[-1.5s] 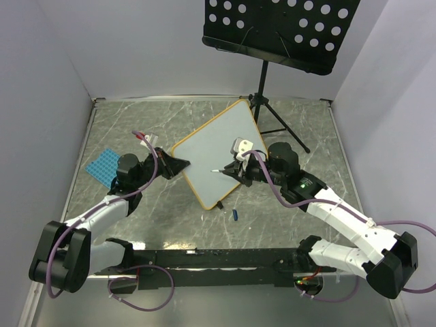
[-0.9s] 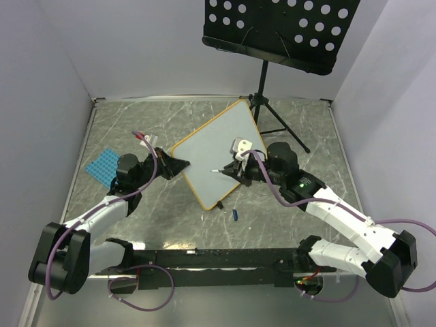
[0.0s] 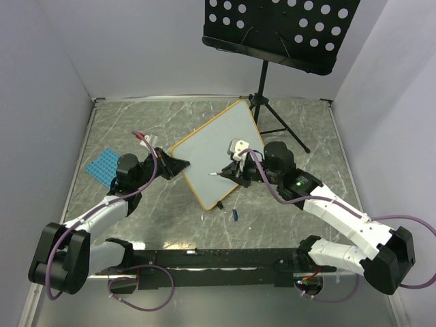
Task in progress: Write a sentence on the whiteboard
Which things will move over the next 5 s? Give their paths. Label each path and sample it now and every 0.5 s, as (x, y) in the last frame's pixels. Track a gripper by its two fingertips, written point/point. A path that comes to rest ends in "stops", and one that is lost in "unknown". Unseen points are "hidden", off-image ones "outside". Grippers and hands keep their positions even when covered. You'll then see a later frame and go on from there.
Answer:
white marker pen: (221, 173) (216, 173) (211, 173) (207, 172) (203, 171) (203, 172) (204, 169) (205, 166) (208, 162) (210, 164) (209, 167)
robot's right gripper: (220, 173)/(221, 171) (216, 178)/(217, 176) (210, 178)/(211, 176) (202, 170)/(203, 168) (200, 169)/(201, 167) (199, 172)/(199, 170) (199, 170)/(200, 168) (202, 165)/(203, 163) (205, 159)/(206, 157) (207, 163)/(208, 161) (205, 167)/(206, 165)

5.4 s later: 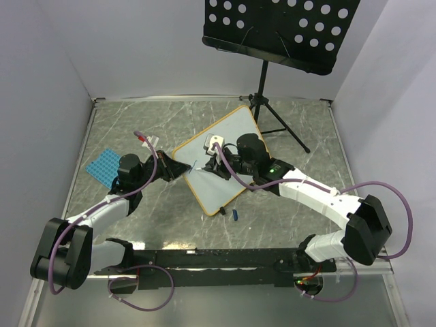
robot's right gripper: (205, 167)/(205, 165) (204, 164)/(205, 162) (203, 164)/(204, 162) (204, 165)/(204, 163) (205, 169)/(205, 166) (206, 173)/(207, 171) (208, 176)/(209, 174) (211, 170)/(211, 168) stops

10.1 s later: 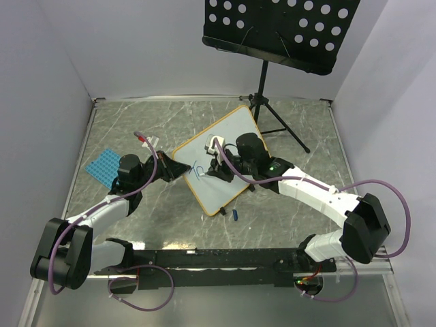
white marker pen: (211, 172) (211, 169) (218, 154) (218, 154) (217, 155) (219, 160) (220, 164) (221, 165) (220, 163) (219, 162) (217, 164)
robot's right gripper: (207, 172)/(208, 170) (208, 169)/(208, 167) (214, 153)/(215, 151) (214, 153)/(215, 151) (213, 154)/(214, 152) (216, 159)/(217, 157) (218, 165)/(219, 163) (218, 165)/(219, 163) (217, 162)/(218, 160) (214, 161)/(215, 159) (212, 164)/(213, 162)

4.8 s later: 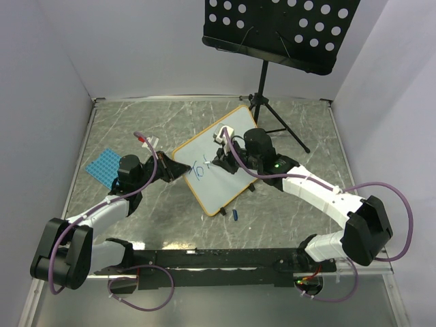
white marker pen: (217, 161) (217, 166) (219, 167) (221, 166) (221, 165) (221, 165) (223, 164) (226, 163) (225, 157) stops
robot's right gripper: (213, 161)/(214, 159) (213, 167)/(214, 165) (217, 166)/(217, 164) (217, 165)/(218, 163) (217, 164)/(218, 162) (217, 164)/(218, 162) (219, 164)/(220, 162) (222, 161)/(223, 160) (222, 155)/(223, 153) stops

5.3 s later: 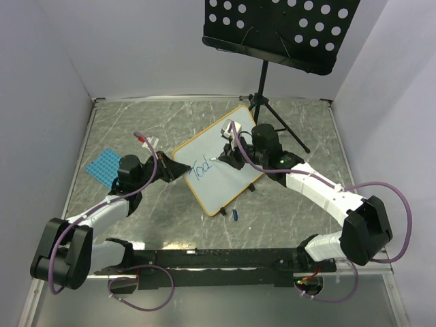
white marker pen: (222, 158) (224, 161) (225, 161) (225, 159) (225, 157) (227, 157) (231, 157) stops
robot's right gripper: (219, 158)/(220, 156) (220, 161)/(221, 160) (222, 160)/(223, 159) (222, 158)/(223, 156) (222, 155)/(223, 153) (222, 156)/(223, 154) (227, 157)/(228, 156) stops

